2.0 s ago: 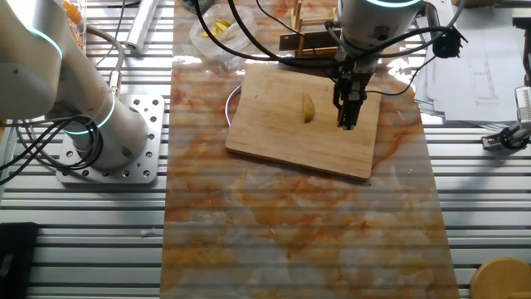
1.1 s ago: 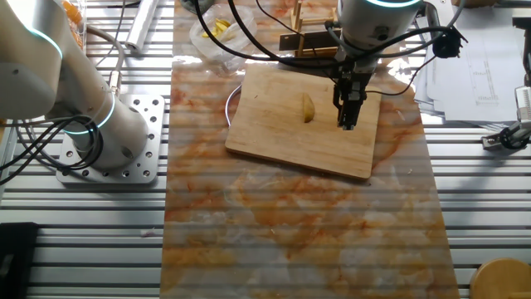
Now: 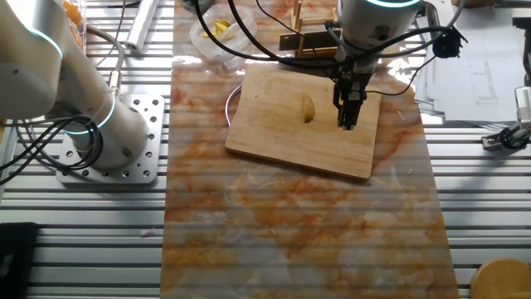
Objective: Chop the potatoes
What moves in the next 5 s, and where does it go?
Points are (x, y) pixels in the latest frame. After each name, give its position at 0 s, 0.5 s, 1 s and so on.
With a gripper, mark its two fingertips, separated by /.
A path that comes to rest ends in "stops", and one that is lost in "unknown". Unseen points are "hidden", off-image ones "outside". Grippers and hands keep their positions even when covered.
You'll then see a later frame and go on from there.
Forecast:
gripper: (338, 80)/(341, 123) (338, 83)/(340, 121) (336, 97)/(337, 111) (339, 98)/(339, 98) (350, 71)/(350, 71) (349, 60)/(349, 60) (357, 51)/(357, 51) (356, 51)/(356, 51) (355, 50)/(355, 50) (349, 24)/(351, 32) (340, 22)/(343, 36)

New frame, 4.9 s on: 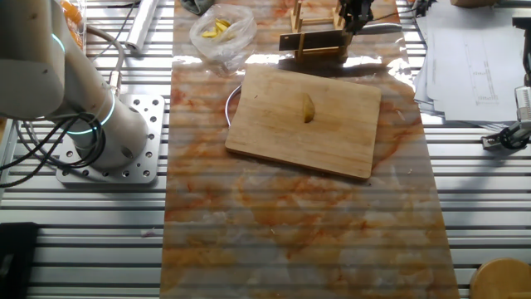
steel cleaver: (336, 37) (336, 37) (336, 37) (336, 37) (336, 37) (336, 37) (336, 37) (336, 37) (336, 38) (336, 34) (337, 24)
gripper: (341, 21)/(343, 35) (333, 26)/(335, 39) (329, 29)/(332, 42) (328, 35)/(331, 48) (327, 41)/(330, 54) (326, 43)/(329, 56) (327, 47)/(328, 54) (327, 48)/(329, 54) (328, 49)/(328, 52) (328, 47)/(328, 47) (327, 36)/(327, 36)

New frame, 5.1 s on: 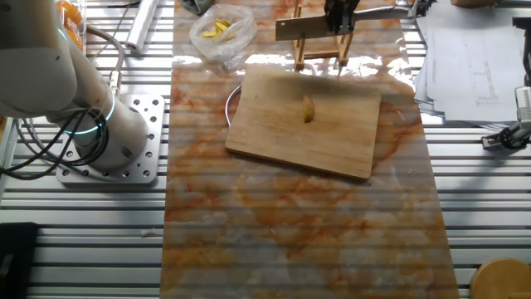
steel cleaver: (337, 22) (341, 36) (346, 54) (341, 70) (325, 77) (315, 77) (313, 82) (312, 84) stops
gripper: (327, 36)/(327, 36) (338, 30)/(338, 31) (342, 62)/(343, 63) (331, 82)/(332, 82) (315, 86)/(315, 86) (307, 86)/(307, 87) (305, 93)/(305, 93) stops

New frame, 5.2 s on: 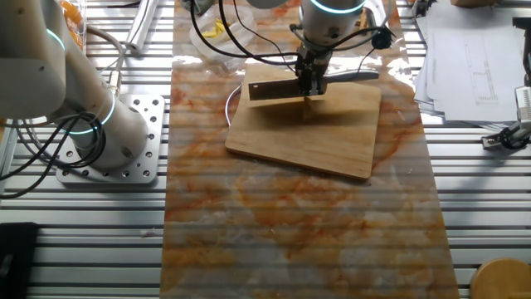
steel cleaver: (309, 85) (310, 87) (313, 86) (316, 85) (317, 86) (316, 88) (316, 89) (319, 88) (323, 86) (321, 87) (318, 88)
gripper: (302, 95)/(302, 95) (303, 97)/(303, 97) (303, 93)/(303, 93) (310, 94)/(310, 95) (310, 96)/(310, 96) (308, 98)/(308, 98) (308, 99)/(309, 100) (308, 92)/(308, 92) (316, 96)/(316, 97) (314, 97)/(314, 97) (311, 97)/(311, 98)

